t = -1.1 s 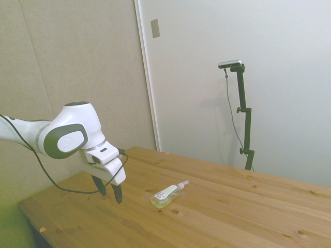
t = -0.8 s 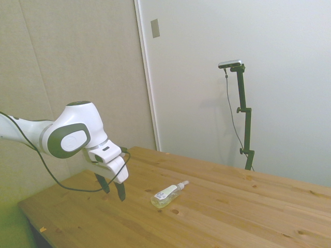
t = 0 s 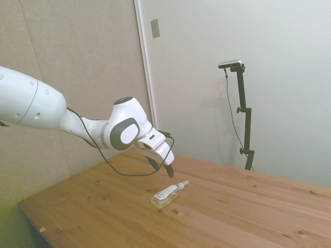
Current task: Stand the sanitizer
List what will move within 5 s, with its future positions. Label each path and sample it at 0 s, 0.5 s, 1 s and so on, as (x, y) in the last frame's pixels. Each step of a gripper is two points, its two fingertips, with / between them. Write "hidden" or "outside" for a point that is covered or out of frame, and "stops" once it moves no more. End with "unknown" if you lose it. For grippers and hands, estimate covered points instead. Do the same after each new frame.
clear sanitizer pump bottle: (168, 195) (168, 195) (168, 195) (168, 195) (169, 195) (171, 190) (174, 179) (177, 169) (176, 164) (174, 163) (173, 164)
gripper: (171, 175)/(159, 169) (190, 182)/(178, 175) (192, 188)/(180, 181) (193, 189)/(183, 183) (192, 189)/(186, 185) (189, 186)/(188, 185) (188, 163)/(188, 163) (184, 150)/(184, 150) (178, 145)/(178, 144) (173, 147)/(173, 146) (174, 148)/(173, 147)

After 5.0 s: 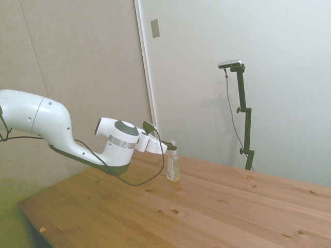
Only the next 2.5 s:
gripper: (174, 148)/(173, 147) (174, 157)/(169, 153) (176, 158)/(168, 152) (170, 162)/(162, 156) (158, 171)/(148, 165) (149, 181)/(138, 175)

